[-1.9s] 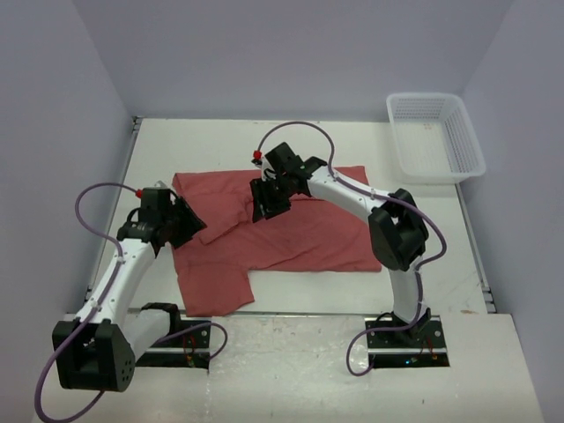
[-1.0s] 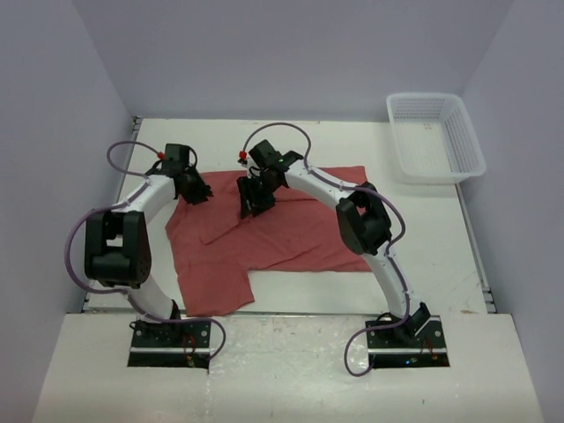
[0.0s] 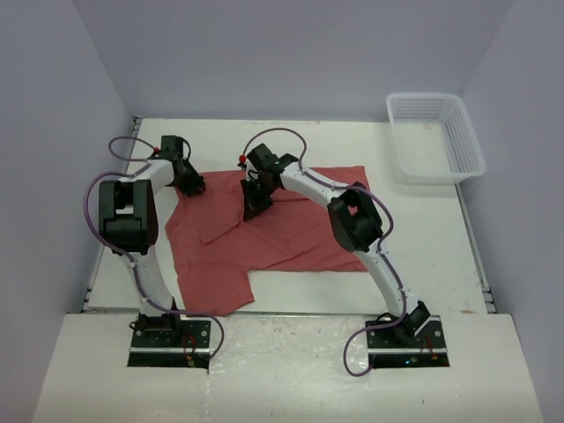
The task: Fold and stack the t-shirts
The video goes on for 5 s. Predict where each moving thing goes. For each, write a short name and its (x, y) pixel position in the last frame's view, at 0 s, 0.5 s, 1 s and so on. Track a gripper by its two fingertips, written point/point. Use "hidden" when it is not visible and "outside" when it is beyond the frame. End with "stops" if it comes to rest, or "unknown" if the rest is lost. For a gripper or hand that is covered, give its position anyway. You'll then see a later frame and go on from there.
red t-shirt: (264, 231) (264, 230) (262, 229) (262, 229) (261, 228) (260, 224) (260, 223) (260, 222) (259, 223) (258, 221) (257, 217)
robot's left gripper: (201, 192)/(204, 189) (198, 190)/(202, 187) (194, 190)/(199, 186) (197, 180)/(202, 177) (207, 189)/(207, 189) (209, 183)/(209, 183) (211, 179)/(211, 179) (211, 179)/(214, 176) (202, 179)/(210, 174) (204, 182)/(210, 178) (205, 175)/(217, 167)
robot's right gripper: (246, 219)/(246, 219) (250, 220)/(250, 220) (269, 223)/(277, 221) (312, 234)/(312, 234) (314, 241)/(314, 241) (308, 237)/(308, 237) (312, 223)/(312, 223) (322, 222)/(322, 222) (320, 231)/(320, 231) (317, 226)/(317, 226) (312, 218)/(312, 218)

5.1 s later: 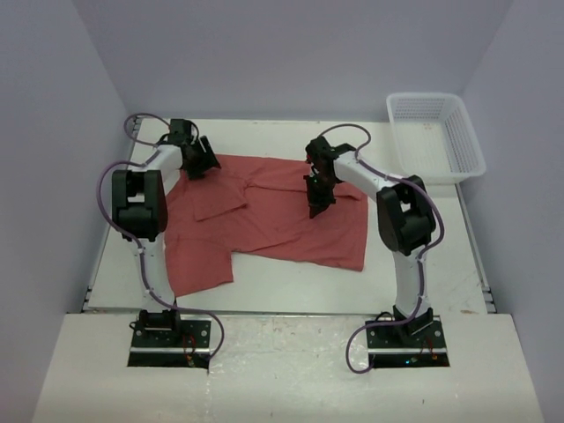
robot's left gripper: (204, 176)/(220, 167) (183, 137)/(206, 127) (159, 228)/(180, 219) (156, 282)/(175, 275) (161, 287)/(179, 282) (167, 295)/(178, 292) (167, 293)/(181, 292) (184, 292)/(196, 290) (202, 293)/(207, 292) (212, 273)/(212, 273) (213, 265)/(213, 265)
robot's right gripper: (311, 216)/(311, 216) (305, 200)/(307, 200) (317, 223)/(322, 221) (316, 236)/(320, 235) (317, 236)/(321, 235) (319, 235)/(323, 233) (324, 233)/(328, 231) (326, 233)/(330, 231) (328, 233)/(332, 231) (328, 235)/(334, 234) (334, 259)/(346, 263)

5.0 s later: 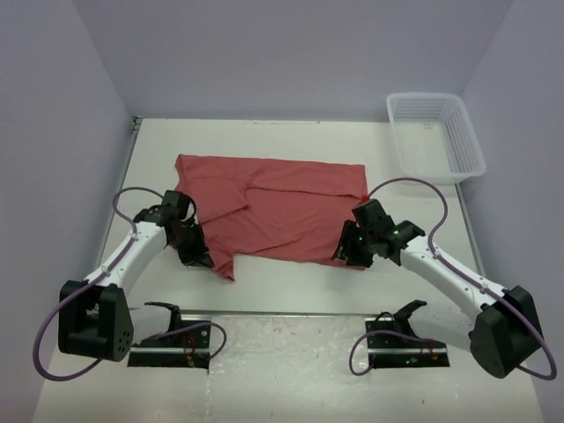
red t-shirt: (266, 212) (267, 212) (267, 212) (267, 212) (266, 211) (266, 210) (267, 208) (264, 202) (265, 199) stops
robot's left gripper: (213, 264)/(213, 264) (210, 255)/(210, 255) (210, 259)/(210, 259) (210, 258)/(210, 258) (203, 256)/(203, 256) (180, 247)/(180, 247) (160, 228)/(160, 228) (162, 207)/(162, 207) (165, 191)/(165, 191) (170, 182)/(170, 182) (175, 170)/(175, 170)
robot's right gripper: (333, 258)/(345, 262) (350, 268)/(365, 277) (356, 267)/(367, 275) (356, 263)/(364, 269) (359, 263)/(359, 263) (363, 260)/(363, 260) (369, 261)/(369, 261) (365, 233)/(365, 233) (369, 223)/(369, 223) (368, 208)/(368, 208) (365, 199)/(365, 199)

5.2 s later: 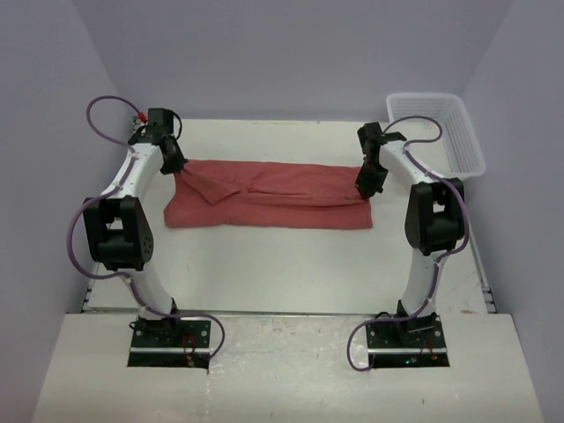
robot's left gripper: (177, 170)/(177, 170) (169, 157)/(193, 147) (181, 149)/(185, 147) (210, 187)/(221, 182) (225, 201)/(225, 201) (213, 203)/(221, 200) (209, 202)/(217, 199) (215, 200)/(215, 200) (219, 178)/(219, 178) (227, 174)/(241, 170) (233, 136)/(235, 136)
robot's right gripper: (366, 198)/(366, 198) (354, 169)/(376, 175) (347, 176)/(347, 176) (338, 190)/(338, 190) (326, 195)/(326, 195) (321, 202)/(321, 202) (321, 198)/(321, 198) (321, 200)/(321, 200) (320, 201)/(320, 201) (314, 205)/(314, 205) (300, 211)/(300, 211)

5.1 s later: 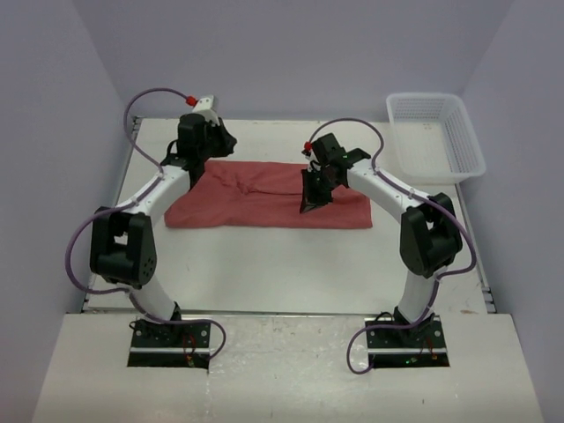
robot's left gripper: (236, 141)/(236, 141) (236, 170)/(236, 170) (228, 179)/(228, 179) (240, 179)/(240, 179) (234, 174)/(234, 174) (229, 160)/(229, 160) (229, 167)/(229, 167) (227, 168)/(227, 168) (224, 170)/(224, 170) stops
robot's right gripper: (302, 211)/(302, 211) (310, 209)/(310, 209) (312, 211)/(312, 211) (314, 212)/(314, 212) (315, 207)/(315, 207) (347, 195)/(347, 195) (351, 201)/(351, 201) (365, 198)/(365, 198) (366, 194)/(366, 194) (376, 195)/(376, 195) (361, 181)/(361, 181)

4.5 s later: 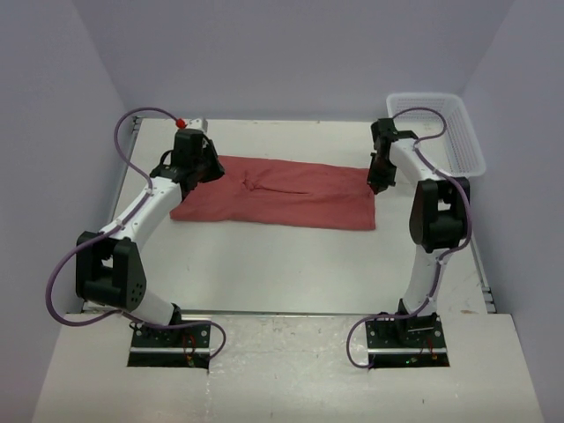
red t-shirt: (273, 193) (273, 193) (273, 193) (273, 193) (273, 193) (273, 193) (274, 192) (277, 193) (281, 204) (272, 217) (270, 217)
robot's left gripper: (223, 170)/(223, 170) (224, 173)/(224, 173) (224, 174)/(224, 174) (224, 174)/(224, 174) (227, 186)/(227, 186) (230, 184)/(230, 184) (233, 182)/(233, 182) (237, 174)/(237, 174) (246, 168)/(246, 168) (258, 165)/(258, 165) (272, 165)/(272, 165)
robot's right gripper: (377, 193)/(377, 193) (359, 182)/(359, 182) (347, 195)/(347, 195) (346, 192)/(346, 192) (345, 169)/(345, 169) (327, 204)/(327, 204) (322, 213)/(322, 213) (317, 221)/(317, 221) (294, 242)/(294, 242) (256, 260)/(256, 260) (240, 257)/(240, 257)

